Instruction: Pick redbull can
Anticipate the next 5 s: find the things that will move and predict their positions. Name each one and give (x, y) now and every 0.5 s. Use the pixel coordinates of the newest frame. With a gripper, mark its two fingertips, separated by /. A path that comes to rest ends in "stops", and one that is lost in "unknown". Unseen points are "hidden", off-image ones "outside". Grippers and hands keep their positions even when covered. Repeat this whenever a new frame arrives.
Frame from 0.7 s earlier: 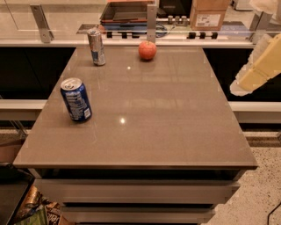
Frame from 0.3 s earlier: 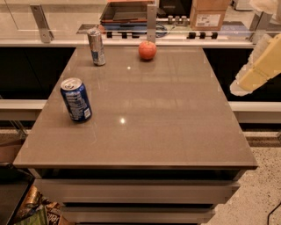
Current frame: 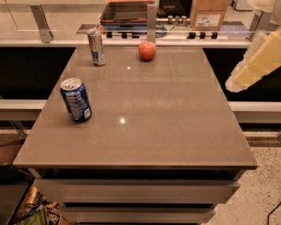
robot gripper: (229, 87)/(233, 75) (205, 82)/(210, 70) (183, 81)/(187, 70) (163, 80)/(168, 70) (149, 77)/(155, 68) (148, 75)/(153, 66) (138, 67)/(143, 59) (125, 62)/(131, 54) (113, 59)/(119, 52) (103, 57)/(110, 49) (100, 53)/(106, 46)

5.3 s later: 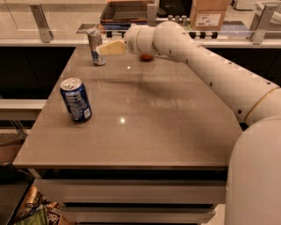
silver and blue Red Bull can: (97, 47) (97, 47) (97, 47) (97, 47) (97, 47) (96, 47) (96, 47) (94, 48) (93, 48) (93, 45) (94, 38)
robot gripper: (98, 51)/(105, 44) (94, 48)/(101, 41) (90, 47)/(96, 40) (84, 47)/(91, 39) (81, 47)/(88, 36) (82, 45)/(88, 36) (83, 44)/(88, 35) (84, 42)/(87, 37) (83, 43)/(86, 37) (83, 39)/(87, 33) (84, 31)/(88, 25)

